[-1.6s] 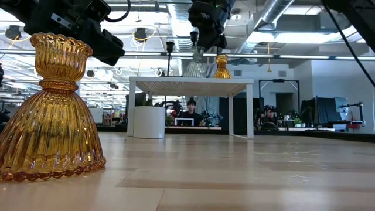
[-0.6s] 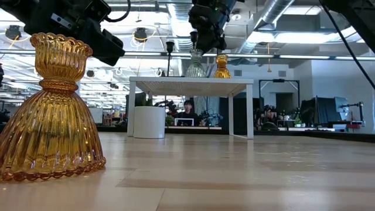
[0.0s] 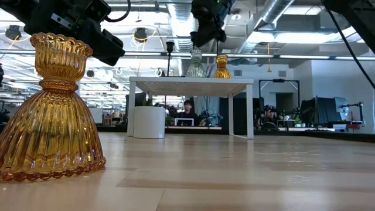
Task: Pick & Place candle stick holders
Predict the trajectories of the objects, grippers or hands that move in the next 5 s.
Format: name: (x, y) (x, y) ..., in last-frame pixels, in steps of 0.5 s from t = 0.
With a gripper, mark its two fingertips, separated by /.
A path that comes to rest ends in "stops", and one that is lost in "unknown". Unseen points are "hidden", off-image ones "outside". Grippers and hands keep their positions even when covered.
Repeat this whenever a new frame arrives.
robot's right gripper: (196, 45)/(198, 47) (201, 31)/(201, 31) (196, 28)/(196, 28) (202, 21)/(202, 21) (209, 5)/(209, 5) (209, 31)/(209, 31) (194, 53)/(194, 53) (196, 51)/(196, 51) (197, 54)/(197, 54) stops

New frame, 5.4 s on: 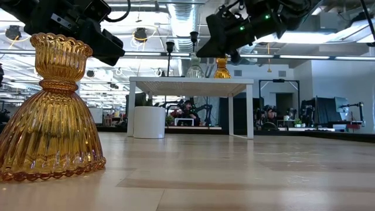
robot's left gripper: (122, 50)/(121, 50) (122, 50)/(121, 50) (122, 50)/(121, 50) (122, 50)/(121, 50) (122, 50)/(121, 50) (140, 45)/(140, 45) (160, 58)/(160, 58) (163, 53)/(163, 52) (173, 49)/(173, 49) (204, 59)/(204, 59) (217, 57)/(217, 57)
robot's right gripper: (197, 56)/(197, 56) (202, 58)/(202, 58) (199, 55)/(199, 55) (195, 55)/(195, 55) (190, 38)/(190, 38) (206, 46)/(206, 46) (224, 62)/(224, 62) (240, 63)/(240, 63) (243, 75)/(243, 75) (255, 88)/(255, 88) (257, 89)/(257, 89)

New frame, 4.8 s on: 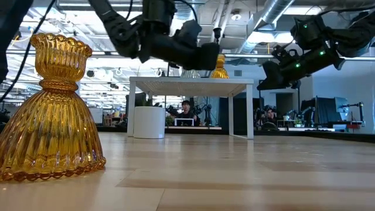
robot's left gripper: (215, 63)/(216, 63) (214, 51)/(214, 51) (214, 53)/(214, 53) (219, 51)/(219, 51) (195, 37)/(195, 37) (182, 53)/(182, 53) (184, 58)/(184, 58) (188, 59)/(188, 59) (183, 52)/(183, 52) (150, 29)/(150, 29) (123, 25)/(123, 25)

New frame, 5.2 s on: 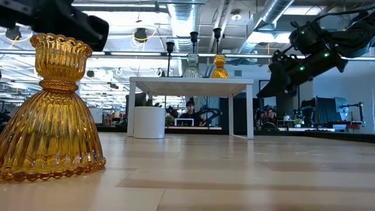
robot's left gripper: (97, 32)/(97, 32) (65, 60)/(65, 60) (23, 85)/(23, 85) (70, 103)/(64, 103) (72, 95)/(45, 92) (89, 80)/(46, 73) (88, 100)/(35, 94) (103, 82)/(30, 68) (91, 69)/outside (111, 68)/(17, 45) (94, 51)/(3, 21)
robot's right gripper: (257, 97)/(257, 97) (258, 99)/(258, 99) (259, 100)/(259, 100) (260, 103)/(260, 103) (260, 103)/(260, 103) (260, 103)/(260, 103) (260, 103)/(260, 103) (262, 105)/(262, 105) (264, 108)/(264, 108) stops

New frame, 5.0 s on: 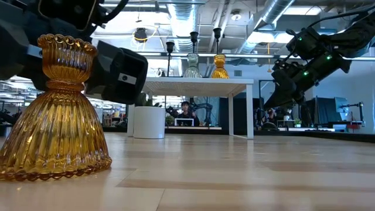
amber glass candlestick holder: (57, 108) (61, 108) (86, 102) (129, 72) (149, 31) (161, 44) (166, 58) (165, 64) (165, 65) stops
robot's left gripper: (94, 51)/(3, 21) (83, 47)/(16, 25) (126, 64)/(93, 47) (153, 53)/(144, 42) (157, 14)/(158, 10) (168, 37)/(172, 35) (170, 55)/(175, 54) (169, 59)/(174, 58) (170, 65)/(175, 64) stops

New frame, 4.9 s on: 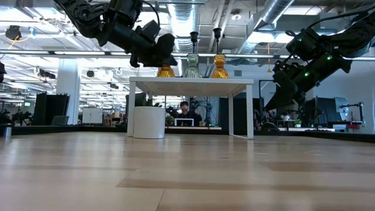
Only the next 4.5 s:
robot's left gripper: (169, 66)/(176, 65) (169, 65)/(178, 63) (167, 46)/(177, 42) (150, 32)/(155, 27) (138, 30)/(138, 30) (116, 24)/(116, 24) (103, 10)/(103, 9) (104, 9)/(103, 9) (102, 16)/(102, 16) (102, 14)/(102, 14)
robot's right gripper: (265, 109)/(265, 109) (265, 110)/(265, 110) (268, 113)/(268, 113) (269, 114)/(269, 114) (270, 115)/(270, 115) (269, 114)/(269, 114) (269, 80)/(269, 80) (276, 53)/(276, 53) (280, 36)/(280, 36) (301, 17)/(301, 17)

